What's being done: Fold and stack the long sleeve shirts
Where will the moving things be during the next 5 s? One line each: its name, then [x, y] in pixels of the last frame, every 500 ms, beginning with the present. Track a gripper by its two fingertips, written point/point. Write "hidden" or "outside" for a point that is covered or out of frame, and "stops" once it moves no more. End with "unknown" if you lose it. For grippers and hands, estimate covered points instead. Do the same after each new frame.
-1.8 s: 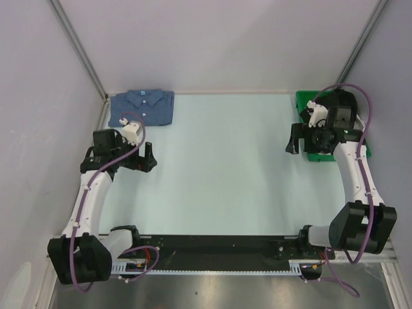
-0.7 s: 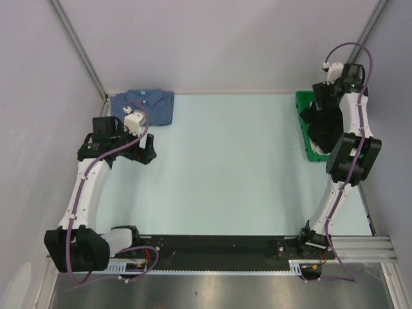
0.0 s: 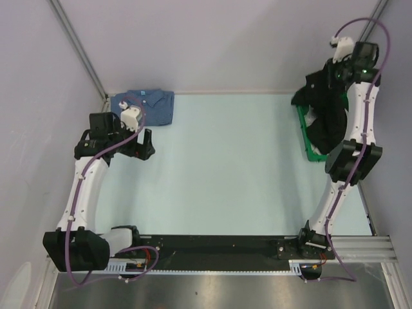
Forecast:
black long sleeve shirt: [327, 108] [246, 65] [222, 150] [212, 187] [212, 187] [215, 170] [208, 160] [203, 156] [202, 162] [203, 178] [204, 180]
robot's left gripper: [135, 144]/[154, 150] [131, 129]/[151, 132] [117, 130]/[137, 133] [144, 173]/[156, 183] [156, 187]/[165, 195] [172, 177]/[172, 177] [202, 122]/[204, 126] [158, 165]/[169, 172] [153, 166]/[158, 170] [162, 148]/[162, 148] [153, 151]/[155, 153]
robot's right gripper: [326, 81]/[326, 81] [269, 5]/[269, 5] [270, 114]/[292, 111] [239, 186]/[248, 169] [229, 235]/[223, 212] [221, 229]/[221, 229] [185, 208]/[185, 182] [235, 148]/[248, 135] [242, 163]/[242, 163] [217, 194]/[219, 188] [198, 166]/[206, 159]

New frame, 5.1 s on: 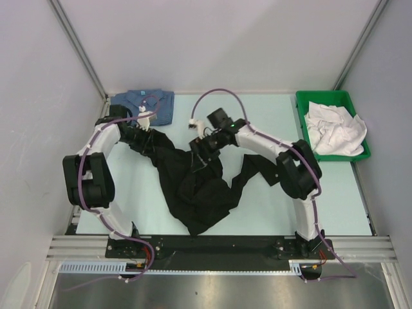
black long sleeve shirt: [204, 180] [204, 180] [205, 181] [206, 182] [207, 183] [207, 183] [206, 183] [208, 184] [211, 186] [211, 187] [210, 183]
robot's left gripper: [150, 151]/[154, 153] [138, 146]/[148, 149] [156, 142]/[157, 142] [153, 177]/[154, 178] [140, 157]/[147, 165] [142, 140]/[153, 147] [154, 148]/[154, 148] [150, 175]/[150, 175] [141, 157]/[152, 164] [175, 156]/[182, 172] [157, 147]/[157, 147]
robot's right gripper: [193, 170]/[202, 163] [207, 169]/[207, 169] [226, 140]/[226, 140] [253, 228]/[249, 212] [225, 172]/[231, 161] [186, 190]/[195, 178] [191, 176]/[191, 176] [219, 165]/[219, 165] [229, 197]/[233, 190] [216, 190]/[220, 182] [224, 168]/[224, 168]

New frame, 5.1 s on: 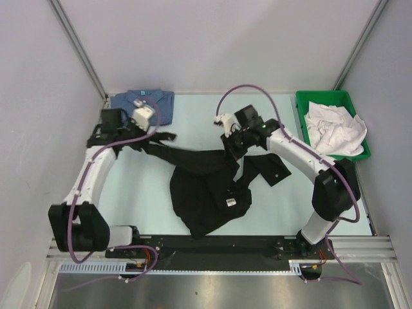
black long sleeve shirt: [210, 182] [213, 181] [213, 177] [212, 175] [212, 174] [216, 173] [232, 174] [235, 163] [224, 161] [226, 154] [226, 147]
robot's left gripper: [149, 141]/[149, 141] [150, 160]/[150, 160] [163, 115]/[163, 115] [172, 106]/[172, 106] [173, 103]/[173, 103] [189, 113]/[189, 114] [180, 122]/[186, 140] [199, 141]/[201, 154] [200, 163]/[200, 163] [171, 137]/[178, 152] [193, 161]/[193, 161]
robot's right gripper: [226, 159]/[226, 159] [233, 153]/[243, 144] [226, 157]/[235, 141] [214, 162]/[221, 148] [209, 160]/[211, 154] [226, 140]/[226, 140] [254, 120]/[254, 120] [259, 97]/[259, 97] [219, 90]/[219, 90] [224, 62]/[224, 62] [232, 67]/[232, 67]

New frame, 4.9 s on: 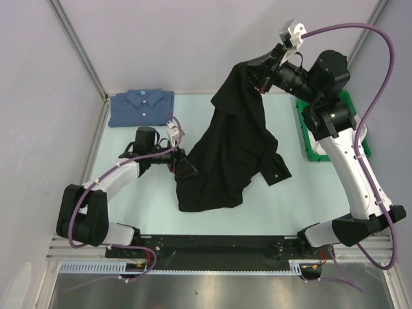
black long sleeve shirt: [231, 148] [216, 144] [215, 158] [224, 180] [218, 176] [211, 170] [209, 167] [210, 167] [213, 164] [230, 116] [253, 91]
robot's left gripper: [191, 161]/[198, 171] [165, 134]/[165, 134] [203, 188]/[205, 206] [199, 168]/[202, 182] [192, 172]/[198, 189] [152, 127]/[164, 144] [154, 149]/[166, 161] [168, 147]/[179, 161] [163, 145]/[163, 145] [149, 92]/[149, 92] [129, 62]/[129, 62]
robot's right gripper: [236, 65]/[236, 65] [225, 67]/[225, 67] [287, 136]/[287, 136] [285, 148]/[285, 148] [289, 147]/[289, 147] [289, 146]/[289, 146] [290, 144]/[290, 144] [290, 141]/[290, 141] [290, 137]/[290, 137] [317, 65]/[317, 65] [353, 26]/[353, 26]

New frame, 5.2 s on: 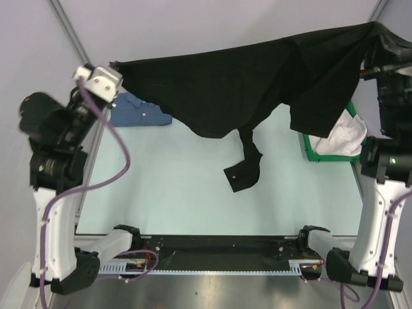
black long sleeve shirt: [260, 84] [248, 116] [218, 84] [225, 97] [226, 149] [220, 175] [219, 177] [217, 175] [216, 174] stops
robot's left gripper: [117, 61]/[117, 61] [99, 44]/[99, 44] [124, 17]/[124, 17] [97, 85]/[97, 85] [138, 72]/[138, 72] [163, 127]/[163, 127] [160, 122]/[160, 122] [148, 122]/[154, 125] [138, 125]/[152, 134] [141, 136]/[155, 147] [141, 139]/[155, 150]
robot's right gripper: [379, 20]/[379, 20] [393, 10]/[393, 10] outside [410, 71]/[410, 71] [307, 47]/[307, 47] [269, 113]/[269, 113] [264, 109]/[264, 109] [257, 104]/[268, 92] [275, 135]/[287, 124] [271, 161]/[273, 159] [261, 87]/[266, 84]

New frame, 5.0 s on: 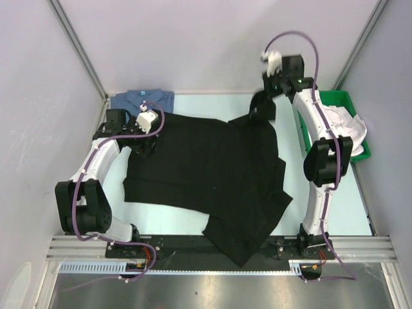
robot's left gripper: [141, 139]/[155, 150] [139, 142]/[153, 153] [162, 175]/[166, 192] [212, 224]/[203, 242] [188, 190]/[188, 206] [152, 188]/[157, 202] [138, 191]/[143, 205] [138, 197]/[139, 209] [141, 206]/[141, 209] [140, 200]/[140, 200] [140, 203]/[140, 204]
robot's right gripper: [263, 93]/[265, 92] [254, 129]/[264, 124] [271, 164]/[277, 161] [272, 155]/[281, 151] [278, 197]/[282, 184] [272, 235]/[267, 224] [264, 230]/[264, 229] [262, 220]/[262, 220] [265, 218]/[265, 218] [268, 214]/[268, 214] [268, 213]/[268, 213]

